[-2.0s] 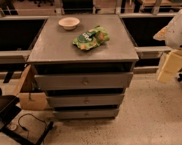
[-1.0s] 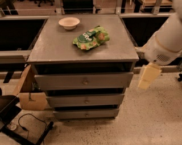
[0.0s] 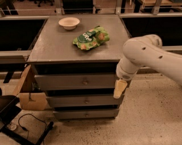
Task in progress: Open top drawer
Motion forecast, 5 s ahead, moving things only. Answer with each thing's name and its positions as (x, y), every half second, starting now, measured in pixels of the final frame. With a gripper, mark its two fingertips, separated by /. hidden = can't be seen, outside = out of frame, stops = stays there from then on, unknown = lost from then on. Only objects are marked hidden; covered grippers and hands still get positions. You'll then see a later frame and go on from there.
gray drawer with knob: (84, 79) (84, 79) (84, 79) (84, 82) (84, 85) (84, 87) (84, 89) (84, 90) (84, 93) (84, 95) (84, 96)
robot gripper with yellow fingers: (116, 98)/(115, 95) (112, 97)/(110, 94) (109, 94)/(107, 91) (112, 89)/(111, 86) (114, 86)/(113, 84) (115, 89)/(114, 86) (117, 92)/(115, 90) (117, 94)/(116, 92) (120, 97)/(119, 95) (122, 100)/(121, 97) (123, 101)/(121, 99)

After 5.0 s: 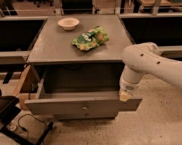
gray drawer with knob: (84, 96) (84, 96) (84, 96) (84, 96) (84, 96) (84, 97) (84, 99) (84, 100) (84, 104) (84, 107) (84, 107)
robot gripper with yellow fingers: (123, 101)/(121, 99) (124, 102)/(122, 99) (124, 104)/(122, 101) (124, 109)/(123, 104) (125, 116)/(124, 111) (126, 119)/(125, 115) (128, 116)/(126, 113) (129, 115)/(127, 112) (129, 118)/(127, 115) (129, 121)/(127, 118) (129, 121)/(127, 118)

